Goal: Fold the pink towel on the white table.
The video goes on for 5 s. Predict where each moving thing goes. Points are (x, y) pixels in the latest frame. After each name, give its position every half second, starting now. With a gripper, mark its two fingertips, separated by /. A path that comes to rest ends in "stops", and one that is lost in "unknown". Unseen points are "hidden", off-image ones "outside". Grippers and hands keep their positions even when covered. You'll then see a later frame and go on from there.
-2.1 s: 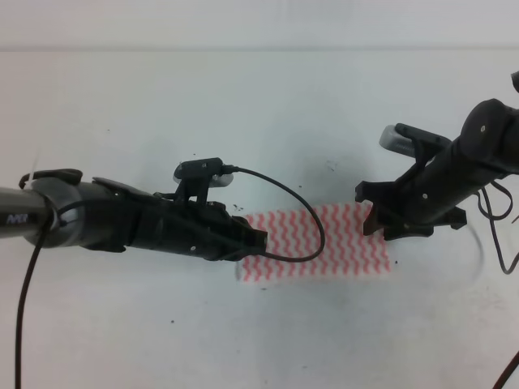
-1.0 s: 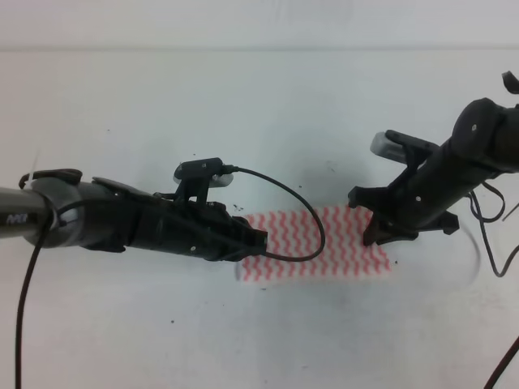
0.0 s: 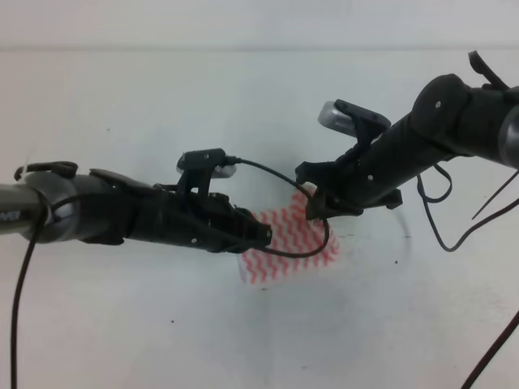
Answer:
pink zigzag towel: (288, 241) (287, 240) (286, 239) (283, 241) (281, 242) (279, 244) (278, 245) (278, 246) stops
robot's left gripper: (275, 246)/(275, 247) (281, 236)/(281, 236) (276, 254)/(276, 254) (270, 257)/(270, 257) (259, 252)/(259, 252) (262, 262)/(263, 262) (263, 263)/(263, 263) (263, 261)/(263, 261) (266, 243)/(266, 243) (265, 256)/(265, 256) (266, 268)/(266, 268)
robot's right gripper: (308, 214)/(309, 214) (309, 215)/(310, 215) (302, 212)/(303, 212) (287, 214)/(287, 214) (286, 217)/(286, 217) (281, 220)/(281, 220) (268, 230)/(268, 230) (268, 236)/(268, 236) stops

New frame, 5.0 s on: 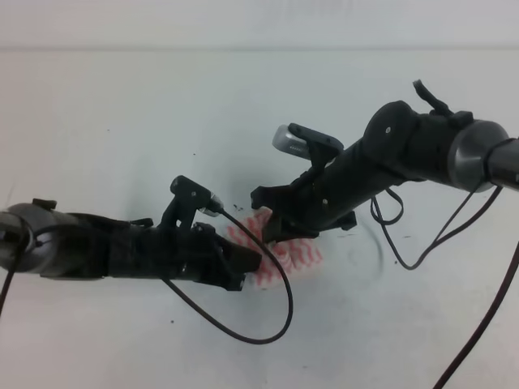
robot's left gripper: (266, 268)/(266, 268) (267, 270)/(267, 270) (268, 272)/(268, 272) (261, 255)/(261, 255) (236, 226)/(236, 227) (226, 200)/(226, 201) (230, 201)/(230, 201) (247, 203)/(247, 203) (274, 212)/(274, 213) (274, 227)/(274, 227) (259, 227)/(259, 228)
robot's right gripper: (265, 235)/(265, 235) (261, 240)/(262, 240) (257, 245)/(259, 245) (243, 245)/(268, 251) (248, 243)/(269, 247) (264, 247)/(270, 248) (270, 264)/(271, 264) (274, 247)/(274, 247) (290, 238)/(290, 238) (295, 243)/(295, 243) (295, 249)/(295, 249)

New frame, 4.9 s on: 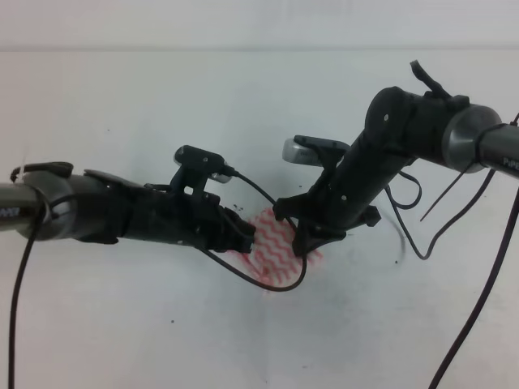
robot's left gripper: (261, 232)/(261, 232) (258, 205)/(259, 206) (267, 218)/(267, 219) (265, 250)/(266, 250) (256, 261)/(256, 261) (239, 274)/(239, 275) (244, 241)/(244, 241) (247, 246)/(248, 246) (257, 218)/(257, 218) (267, 217)/(267, 217) (250, 257)/(250, 257)
robot's right gripper: (295, 249)/(295, 249) (295, 250)/(295, 250) (295, 248)/(295, 248) (295, 247)/(295, 247) (294, 247)/(294, 247) (295, 247)/(295, 247) (295, 246)/(295, 246) (296, 249)/(296, 249) (291, 262)/(291, 262) (287, 240)/(287, 240) (286, 233)/(286, 233)

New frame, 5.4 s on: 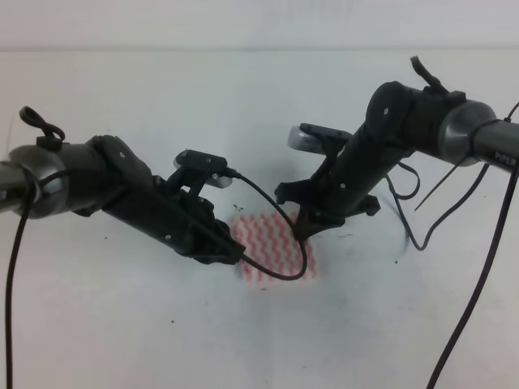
pink zigzag towel: (275, 247) (287, 245) stops
robot's left gripper: (239, 261)/(239, 261) (236, 225)/(236, 225) (174, 178)/(174, 179) (72, 200)/(73, 200) outside outside outside outside outside outside outside
robot's right gripper: (298, 236)/(298, 236) (310, 204)/(310, 204) (345, 156)/(345, 156) (436, 183)/(436, 183) outside outside outside outside outside stops

